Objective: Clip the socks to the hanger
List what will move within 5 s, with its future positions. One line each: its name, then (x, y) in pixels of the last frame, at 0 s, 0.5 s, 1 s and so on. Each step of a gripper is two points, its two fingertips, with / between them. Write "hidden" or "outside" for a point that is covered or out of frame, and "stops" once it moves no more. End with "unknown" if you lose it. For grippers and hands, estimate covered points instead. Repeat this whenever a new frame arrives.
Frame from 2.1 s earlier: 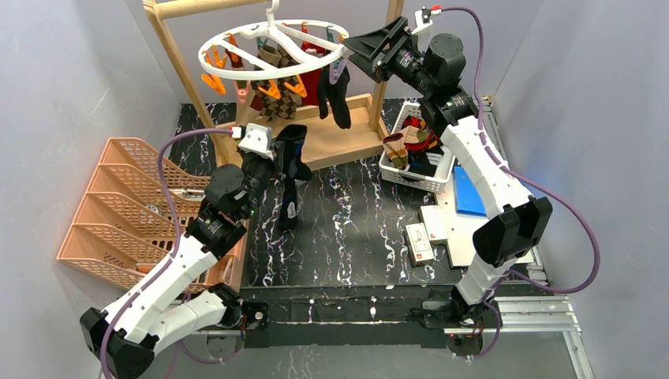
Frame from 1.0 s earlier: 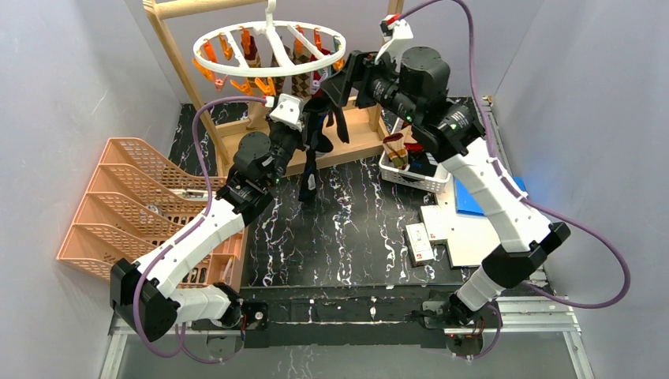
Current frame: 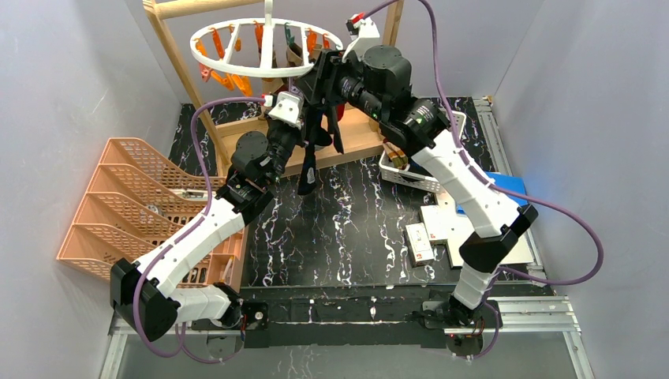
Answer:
black sock with blue and gray patches: (311, 140) (304, 145) (302, 145) (304, 142) (305, 140) (307, 138) (308, 138) (309, 139) (310, 136) (316, 133) (323, 131)
plain black sock: (333, 118) (340, 107) (343, 100) (343, 98) stops
robot's left gripper: (305, 103)/(307, 104) (293, 111)/(295, 112) (293, 111)/(296, 112) (294, 107)/(296, 108) (295, 104)/(298, 105) (296, 103)/(298, 104) (296, 103)/(299, 104) (298, 104)/(300, 104) (300, 104)/(302, 105) (302, 100)/(304, 101) (309, 97)/(311, 97)
robot's right gripper: (297, 80)/(316, 78) (309, 66)/(332, 66) (323, 77)/(349, 76) (315, 71)/(341, 68) (324, 64)/(351, 62) (321, 64)/(345, 61) (318, 59)/(340, 56) (320, 57)/(343, 54) (325, 54)/(338, 52) stops

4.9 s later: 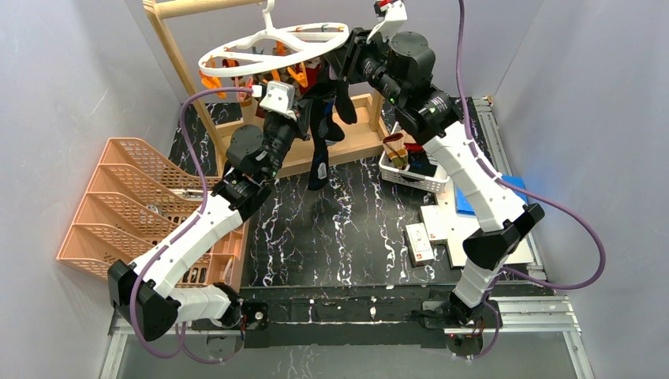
black sock with blue and gray patches: (323, 131) (323, 131) (322, 132) (322, 132) (321, 133) (324, 140) (327, 148) (327, 148) (326, 147) (323, 145) (321, 144)
robot's left gripper: (309, 95)/(311, 96) (310, 93)/(312, 94) (313, 97)/(315, 98) (313, 98)/(315, 99) (312, 98)/(314, 98) (314, 98)/(316, 98) (319, 112)/(321, 112) (319, 110)/(321, 110) (313, 107)/(315, 107) stops
robot's right gripper: (327, 53)/(336, 52) (325, 54)/(335, 53) (324, 54)/(334, 53) (323, 59)/(333, 58) (323, 61)/(332, 59) (320, 66)/(329, 64) stops

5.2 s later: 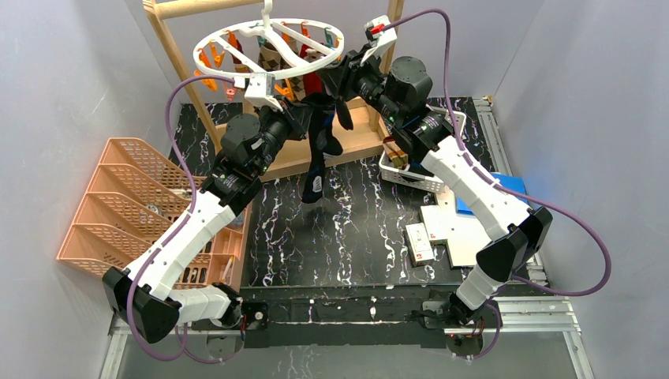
robot's left gripper: (309, 103)/(311, 103) (310, 99)/(312, 99) (311, 106)/(312, 106) (312, 118)/(313, 118) (303, 101)/(305, 101) stops
robot's right gripper: (319, 69)/(326, 66) (318, 69)/(326, 66) (317, 71)/(324, 68) (313, 75)/(326, 69) (307, 75)/(324, 67) (307, 78)/(327, 69) (311, 74)/(330, 67) (315, 68)/(338, 64) (302, 83)/(330, 80) (304, 80)/(331, 76) (304, 75)/(330, 71)

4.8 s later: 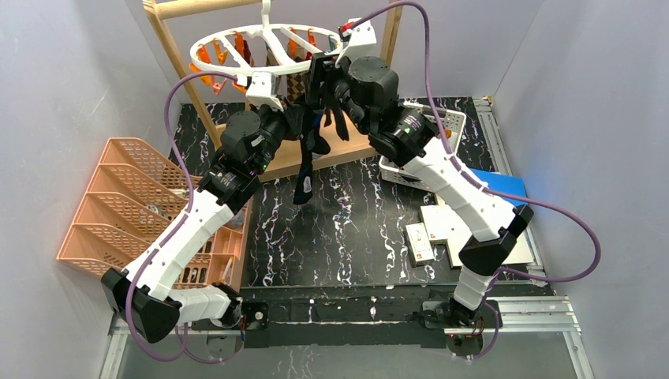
black sock with blue and gray patches: (308, 143) (308, 143) (309, 142) (307, 142) (304, 141) (301, 140) (298, 139) (296, 139) (293, 139) stops
robot's left gripper: (300, 104)/(302, 104) (300, 104)/(302, 104) (300, 104)/(302, 104) (299, 104)/(301, 104) (289, 99)/(291, 99) stops

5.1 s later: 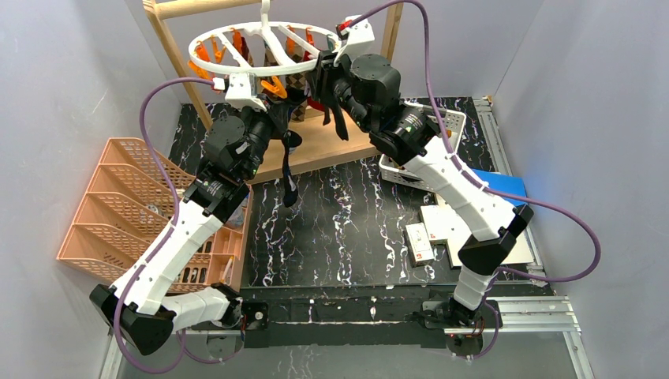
black sock with blue and gray patches: (290, 142) (294, 148) (293, 148) (298, 144) (302, 141) stops
plain black sock: (336, 108) (332, 109) (333, 110) (333, 112) (330, 115) stops
robot's right gripper: (308, 73)/(319, 70) (305, 77)/(317, 75) (304, 78)/(317, 75) (300, 78)/(327, 73) (308, 74)/(335, 69) (307, 76)/(331, 72) (291, 95)/(320, 88) (284, 88)/(311, 83) (288, 83)/(313, 79) (302, 86)/(321, 83) (319, 78)/(344, 75)

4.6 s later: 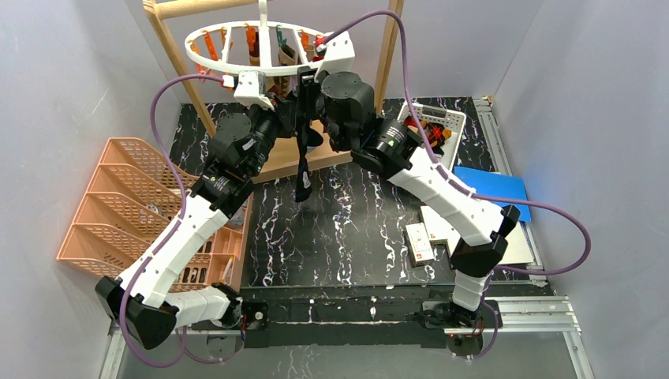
black sock with blue and gray patches: (305, 141) (305, 141) (304, 140) (306, 141) (307, 141) (307, 141) (308, 142) (308, 142) (308, 142) (307, 144) (296, 152)
robot's left gripper: (293, 99)/(295, 99) (293, 99)/(295, 99) (291, 98)/(293, 98) (291, 98)/(294, 99) (294, 99)/(296, 99) (294, 99)/(296, 99) (295, 100)/(297, 100) (295, 100)/(297, 101) (295, 101)/(297, 101) (292, 105)/(294, 106) (281, 113)/(283, 113)
robot's right gripper: (299, 86)/(317, 82) (320, 76)/(344, 74) (298, 92)/(325, 86) (286, 93)/(317, 88) (291, 86)/(320, 82) (292, 81)/(320, 78) (293, 78)/(321, 75) (295, 77)/(321, 75) (300, 77)/(313, 76) (303, 76)/(304, 76) (302, 74)/(304, 74)

